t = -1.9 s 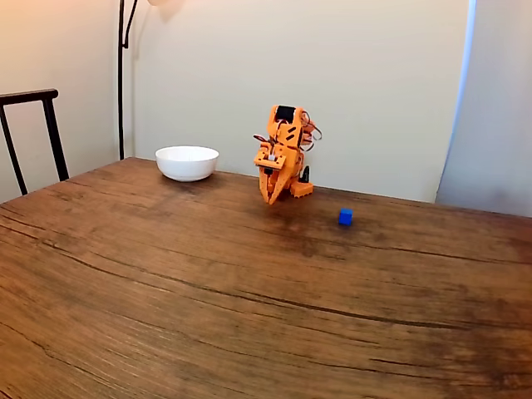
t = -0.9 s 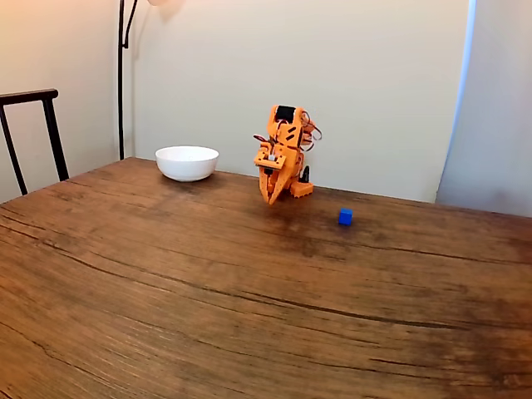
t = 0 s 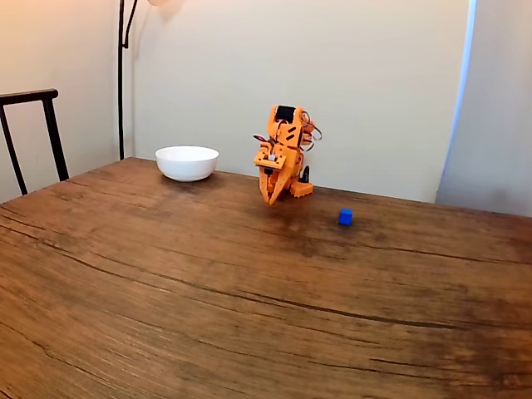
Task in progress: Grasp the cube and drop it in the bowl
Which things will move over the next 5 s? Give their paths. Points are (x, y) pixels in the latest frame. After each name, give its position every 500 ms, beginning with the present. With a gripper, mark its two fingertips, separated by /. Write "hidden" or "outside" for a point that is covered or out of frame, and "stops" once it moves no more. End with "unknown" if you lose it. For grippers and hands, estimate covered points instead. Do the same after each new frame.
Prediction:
gripper: (267, 198)/(267, 198) (267, 198)/(267, 198) (267, 198)/(267, 198) (267, 198)/(267, 198) (267, 198)/(267, 198) (272, 198)/(272, 198) (298, 147)/(298, 147) (325, 132)/(325, 132) (359, 151)/(359, 151) (364, 174)/(364, 174) (363, 193)/(363, 193)

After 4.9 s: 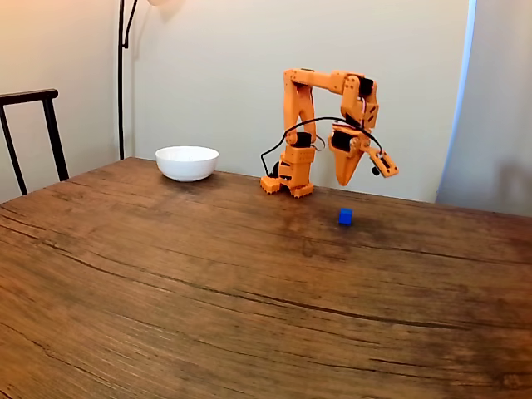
gripper: (363, 191)/(363, 191) (378, 201)/(373, 202) (373, 216)/(350, 220) (369, 220)/(345, 224) (366, 227)/(342, 230) (366, 228)/(344, 231) (366, 232)/(349, 234) (372, 235)/(363, 237) (372, 233)/(358, 234) (374, 227)/(355, 229) (364, 207)/(346, 211)

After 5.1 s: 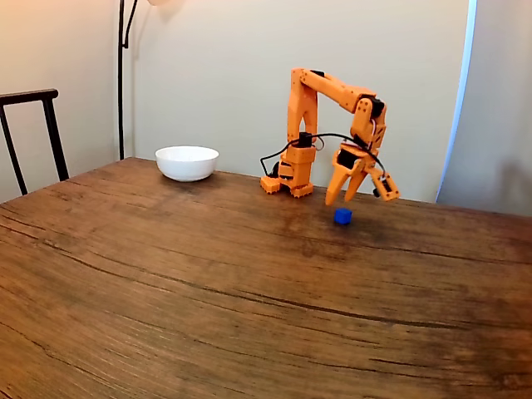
small blue cube: (343, 216) (343, 216) (343, 216) (343, 216) (343, 216) (345, 208) (317, 182) (268, 148) (225, 119) (208, 118) (194, 133)
gripper: (365, 209)/(348, 214) (362, 218)/(345, 223) (360, 222)/(343, 227) (363, 225)/(347, 231) (361, 225)/(356, 227) (364, 222)/(358, 224) (358, 198)/(349, 199) (289, 160)/(280, 160) (208, 117)/(211, 120) (191, 112)/(198, 116) (174, 126)/(181, 130)

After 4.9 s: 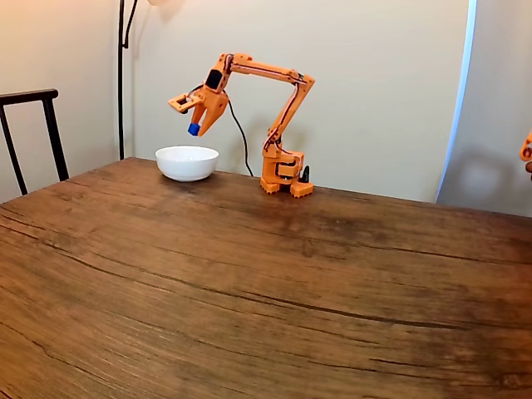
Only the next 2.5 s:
small blue cube: (194, 129) (194, 151) hidden hidden hidden hidden
gripper: (178, 123)/(185, 127) (172, 129)/(193, 141) (178, 117)/(196, 126) (205, 102)/(209, 106) (255, 116)/(252, 117) (277, 135)/(277, 135)

